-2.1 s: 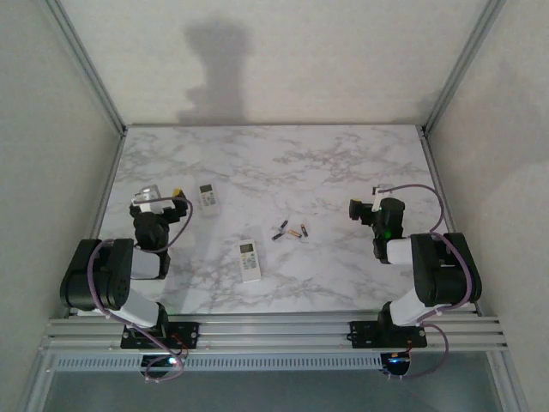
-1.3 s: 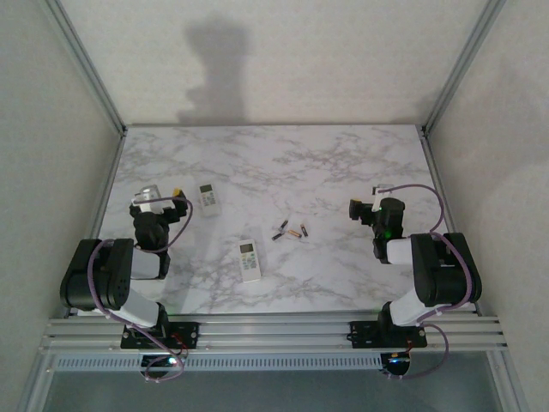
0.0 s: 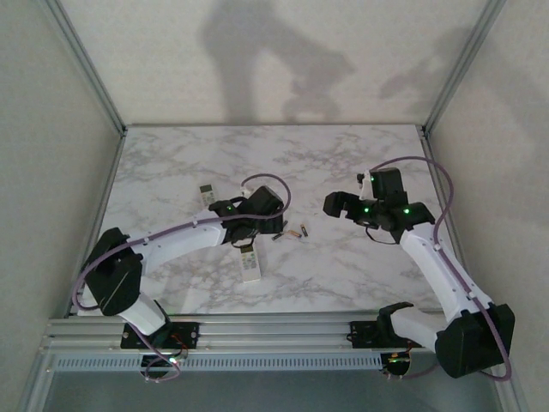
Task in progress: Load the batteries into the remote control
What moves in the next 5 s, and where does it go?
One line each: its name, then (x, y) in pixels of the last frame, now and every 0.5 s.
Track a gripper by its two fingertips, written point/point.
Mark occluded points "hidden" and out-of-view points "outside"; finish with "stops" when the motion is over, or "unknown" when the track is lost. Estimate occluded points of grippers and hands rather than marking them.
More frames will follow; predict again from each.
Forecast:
large white remote control: (249, 260) (251, 259) (253, 258) (261, 225) (269, 183) (282, 160) (292, 170) (286, 181) (280, 181) (278, 175) (277, 172)
robot's left gripper: (246, 219)/(275, 218) (234, 251)/(261, 249) (243, 253)/(259, 251) (251, 171)/(260, 167) (274, 152)/(276, 151) (275, 147)/(276, 146) (259, 155)/(273, 147) (284, 177)/(287, 175) (272, 160)/(275, 160) (271, 154)/(274, 154) (272, 150)/(274, 150)
robot's right gripper: (327, 206)/(353, 213) (328, 210)/(354, 218) (324, 207)/(349, 217) (301, 178)/(314, 187) (271, 172)/(277, 177) (267, 177)/(270, 177) (292, 189)/(307, 183) (281, 206)/(295, 196) (299, 171)/(322, 176) (289, 176)/(295, 185) (287, 175)/(290, 181)

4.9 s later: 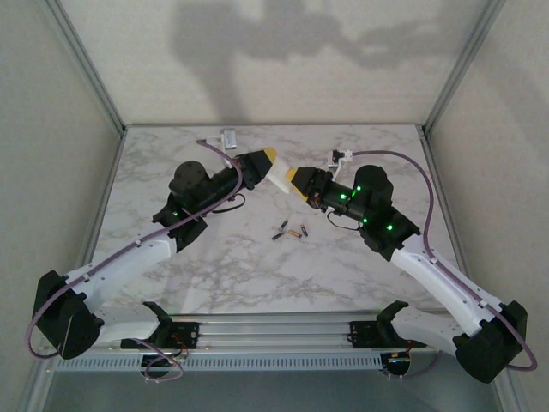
large white remote control: (277, 173) (275, 171) (270, 179) (256, 164) (262, 167) (264, 167) (259, 168) (252, 170) (245, 172) (237, 198) (244, 220)
white battery cover: (287, 181) (287, 179) (282, 188) (270, 172) (276, 175) (278, 175) (281, 180) (286, 186) (290, 192) (316, 233) (329, 256)
robot's left gripper: (272, 151)/(274, 151) (269, 149)/(271, 148) (263, 159)/(265, 157) (245, 146)/(247, 144) (253, 150)/(254, 148) (256, 150)/(256, 148) (256, 150)/(257, 148) (254, 151)/(255, 149) (236, 157)/(236, 154) (231, 185)/(233, 183) (239, 205)/(241, 202)
robot's right gripper: (287, 175)/(290, 182) (285, 177)/(288, 180) (285, 187)/(286, 190) (289, 187)/(292, 191) (282, 182)/(285, 188) (281, 176)/(284, 181) (282, 177)/(283, 179) (284, 180)/(284, 182) (294, 195)/(295, 195) (313, 232)/(313, 232) (328, 248)/(336, 256)

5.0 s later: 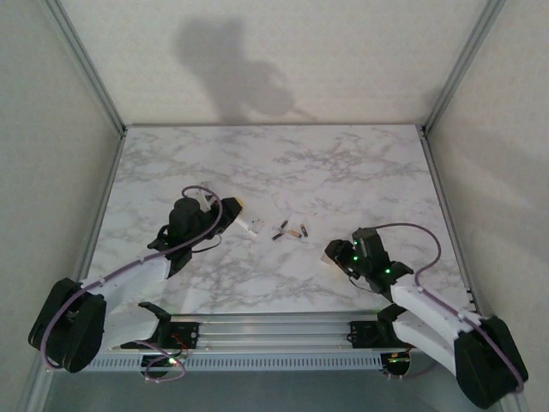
large white remote control: (244, 220) (262, 221) (262, 217) (260, 225) (261, 254) (264, 268) stops
robot's left gripper: (239, 205)/(241, 202) (255, 203)/(257, 201) (261, 200)/(263, 198) (243, 201)/(259, 193) (197, 213)/(222, 202) (208, 242)/(232, 232) (219, 244)/(242, 237) (230, 254)/(250, 249) stops
robot's right gripper: (328, 249)/(336, 256) (278, 236)/(299, 215) (259, 227)/(270, 211) (258, 228)/(265, 216) (274, 270)/(274, 255) (273, 281)/(272, 261) (288, 217)/(301, 212) (305, 226)/(314, 227) (296, 227)/(303, 226) (290, 233)/(299, 230) (293, 235)/(298, 233)

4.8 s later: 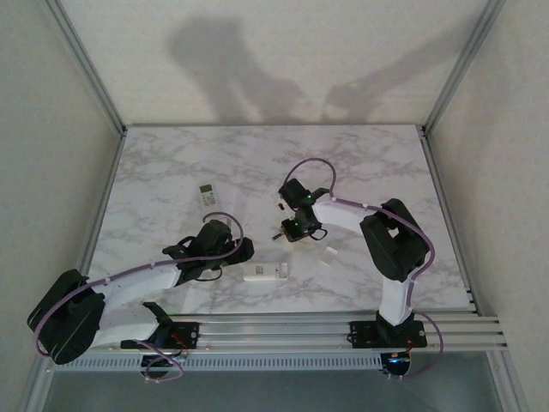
black battery: hidden (284, 225) hidden hidden hidden hidden hidden hidden hidden (280, 271) (280, 271)
robot's left gripper: (229, 251)/(249, 246) (229, 249)/(249, 244) (227, 240)/(247, 237) (228, 231)/(249, 228) (224, 232)/(245, 228) (221, 241)/(241, 235) (230, 258)/(247, 253) (236, 265)/(252, 260) (238, 267)/(253, 261) (238, 268)/(254, 263) (239, 270)/(255, 265)
robot's right gripper: (292, 236)/(298, 233) (293, 234)/(297, 232) (300, 256)/(300, 251) (280, 215)/(289, 214) (280, 223)/(290, 226) (283, 224)/(285, 225) (282, 245)/(282, 245) (278, 266)/(279, 266) (279, 269)/(281, 269) stops

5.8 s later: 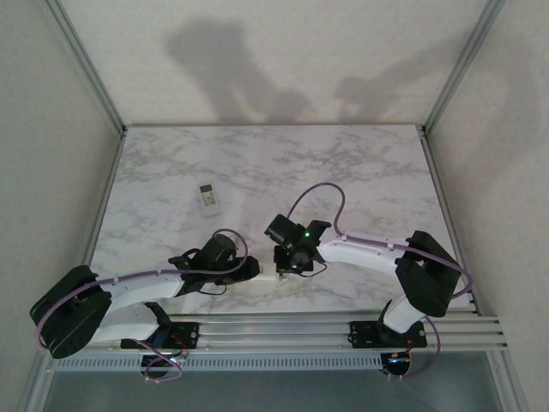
robot's left gripper: (242, 272)/(257, 268) (242, 272)/(257, 268) (242, 272)/(257, 268) (242, 272)/(255, 268) (242, 272)/(254, 269) (242, 272)/(254, 269) (242, 272)/(254, 269) (242, 272)/(254, 269) (242, 272)/(254, 269) (231, 261)/(250, 256) (227, 234)/(254, 231)
robot's right gripper: (282, 268)/(287, 268) (280, 274)/(284, 274) (281, 273)/(283, 273) (281, 268)/(285, 268) (283, 270)/(289, 271) (283, 273)/(289, 273) (279, 268)/(285, 268) (281, 270)/(283, 270) (280, 269)/(282, 269) (288, 238)/(297, 239) (302, 225)/(311, 224)

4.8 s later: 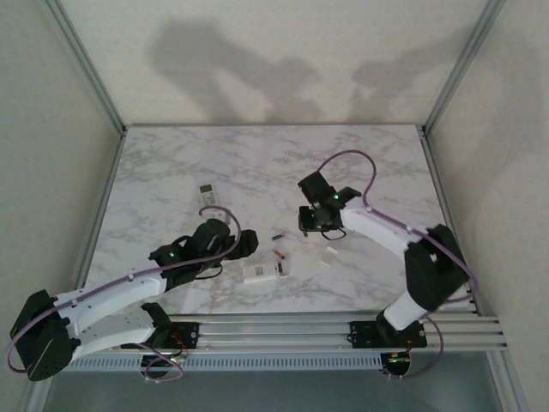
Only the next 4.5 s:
orange and black battery: (304, 230) (296, 231) (293, 230) (293, 230) hidden hidden hidden (281, 269) (281, 270) hidden
robot's left gripper: (228, 240)/(252, 235) (225, 236)/(254, 232) (223, 249)/(251, 244) (222, 248)/(249, 241) (220, 247)/(248, 240) (219, 247)/(247, 240) (232, 265)/(253, 260) (237, 269)/(253, 264) stops
robot's right gripper: (304, 224)/(313, 224) (304, 226)/(312, 225) (301, 224)/(307, 224) (282, 224)/(291, 216) (289, 235)/(296, 227) (294, 228)/(295, 227) (286, 244)/(288, 243) (281, 261)/(283, 261) (280, 263)/(284, 263) (279, 265)/(286, 265)

